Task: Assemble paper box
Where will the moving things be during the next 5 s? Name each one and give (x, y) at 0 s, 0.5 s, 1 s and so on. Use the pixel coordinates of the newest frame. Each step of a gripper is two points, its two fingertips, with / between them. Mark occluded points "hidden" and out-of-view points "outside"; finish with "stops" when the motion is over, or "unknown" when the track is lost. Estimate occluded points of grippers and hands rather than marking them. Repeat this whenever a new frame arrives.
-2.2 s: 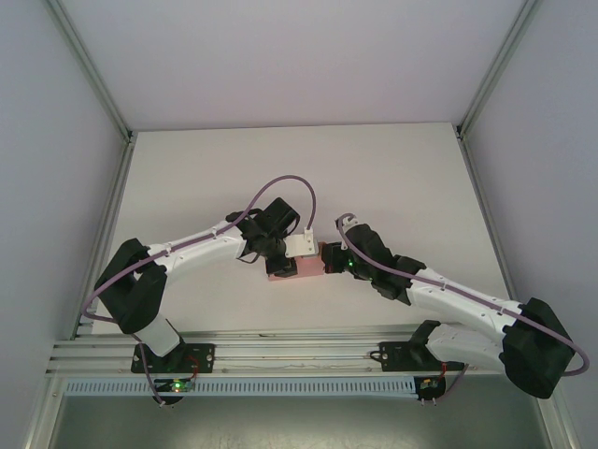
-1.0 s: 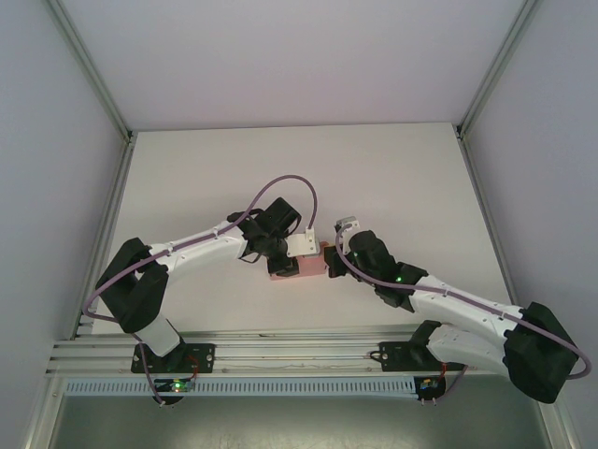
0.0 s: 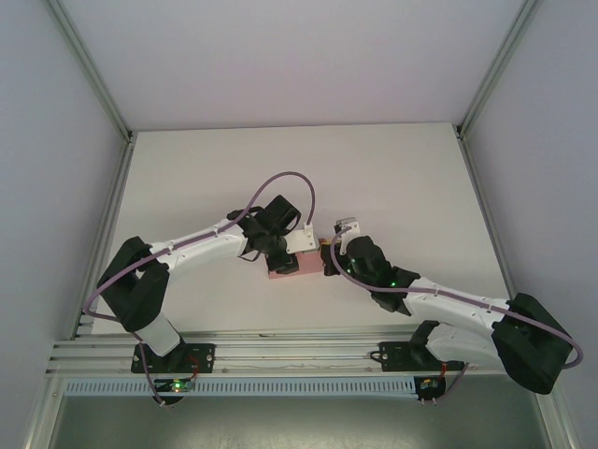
robot's left gripper: (295, 249)/(298, 264) (296, 249)/(298, 264) (297, 250)/(299, 264) (297, 249)/(299, 263) (300, 249)/(302, 264) (301, 250)/(303, 264) (299, 248)/(301, 262) (301, 245)/(305, 263) (301, 229)/(309, 263) (262, 223)/(283, 246) (258, 238)/(270, 249)

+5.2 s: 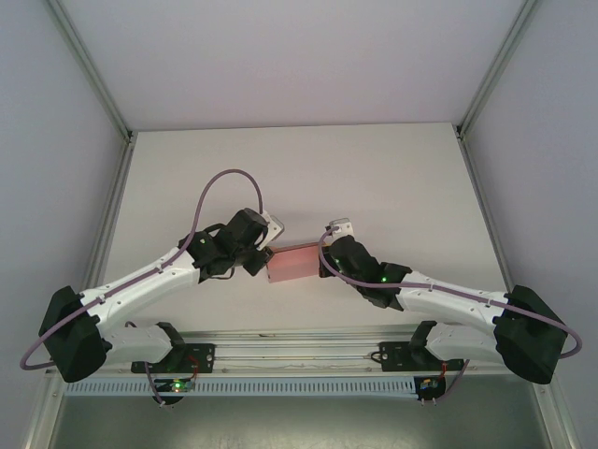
pink paper box: (294, 262) (292, 261) (292, 262) (291, 261) (291, 261) (294, 262) (299, 263) (303, 264) (307, 265) stops
robot's left gripper: (260, 241)/(268, 249) (253, 236)/(263, 245) (261, 244)/(264, 246) (262, 244)/(262, 244) (263, 245)/(263, 245) (268, 248)/(268, 248) (272, 255)/(272, 255) (275, 259)/(275, 259) (280, 261)/(280, 262) (282, 261)/(282, 261) (280, 265)/(292, 268)
robot's right gripper: (320, 248)/(320, 248) (320, 248)/(320, 248) (319, 248)/(319, 248) (317, 250)/(318, 250) (317, 251)/(317, 251) (321, 251)/(321, 251) (324, 252)/(324, 252) (316, 258)/(328, 254) (314, 266)/(343, 257) (333, 245)/(362, 248) (334, 253)/(357, 258)

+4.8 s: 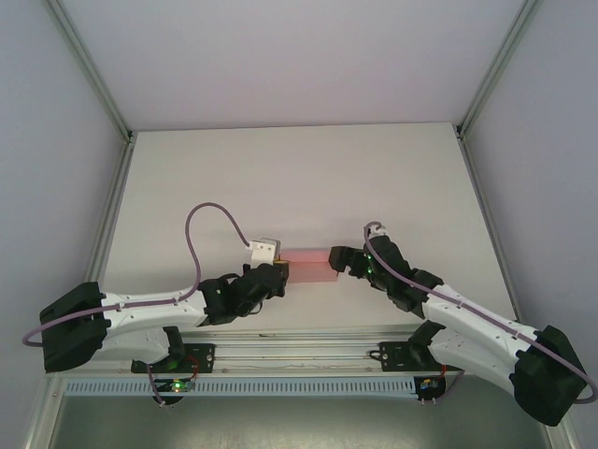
robot's left gripper: (280, 262)/(286, 263) (262, 276)/(289, 288) (258, 252)/(288, 249) (266, 258)/(285, 254) (277, 261)/(284, 259) (277, 259)/(277, 259) (276, 259)/(277, 259) (263, 257)/(288, 256) (233, 222)/(267, 217) (206, 229)/(239, 223) (199, 232)/(233, 226)
robot's right gripper: (333, 251)/(359, 255) (334, 254)/(355, 260) (333, 254)/(353, 259) (333, 254)/(352, 259) (331, 254)/(347, 257) (328, 256)/(334, 256) (329, 254)/(329, 254) (328, 258)/(342, 258) (304, 248)/(329, 229) (294, 279)/(294, 244) (301, 270)/(301, 260)

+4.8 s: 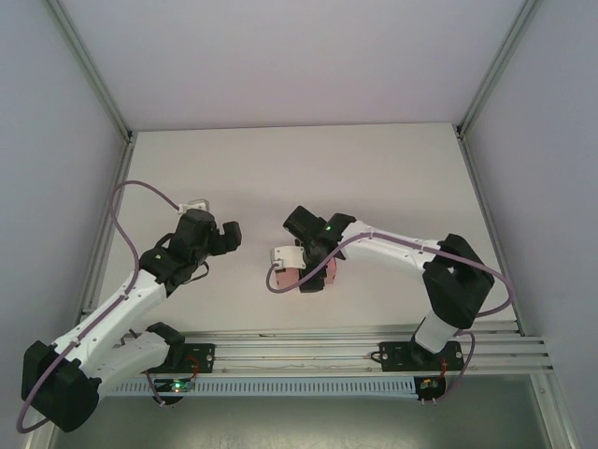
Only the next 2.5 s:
pink paper box: (306, 270) hidden (307, 217) (310, 225) stops
robot's left gripper: (198, 232)/(232, 225) (199, 231)/(233, 226) (198, 232)/(232, 228) (198, 232)/(232, 228) (180, 223)/(215, 216) (161, 222)/(194, 214)
robot's right gripper: (301, 284)/(298, 257) (305, 243)/(305, 231) (304, 222)/(304, 211) (305, 246)/(304, 215) (320, 222)/(340, 192) (386, 217)/(419, 214)

